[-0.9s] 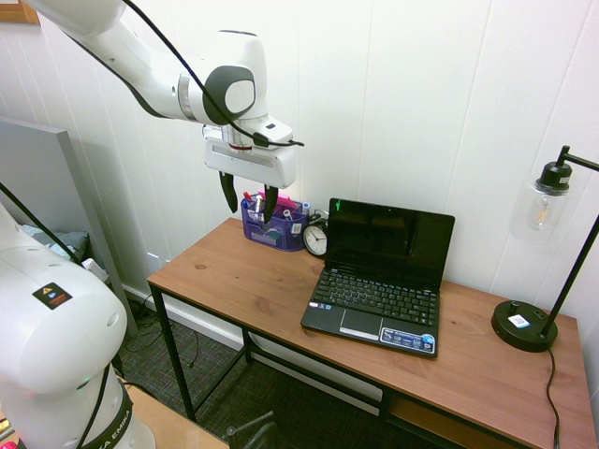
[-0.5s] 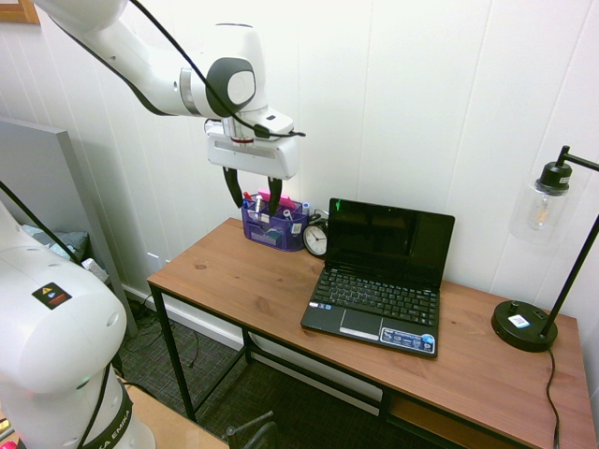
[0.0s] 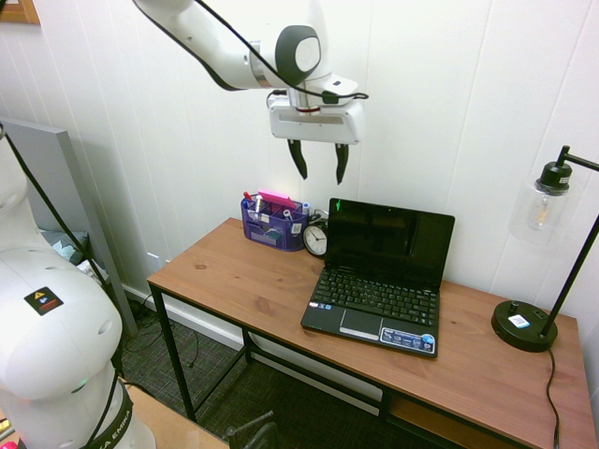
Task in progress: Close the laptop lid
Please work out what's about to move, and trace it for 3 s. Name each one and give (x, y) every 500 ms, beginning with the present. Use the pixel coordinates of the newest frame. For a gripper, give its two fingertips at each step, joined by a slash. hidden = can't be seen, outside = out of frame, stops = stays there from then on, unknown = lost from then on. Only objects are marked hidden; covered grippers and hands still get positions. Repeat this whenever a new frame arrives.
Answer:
gripper: (340, 183)/(308, 178) (375, 188)/(344, 182) (382, 196)/(352, 189) (388, 203)/(363, 196) (384, 208)/(371, 204) (382, 214)/(381, 214) (386, 228)/(386, 228)

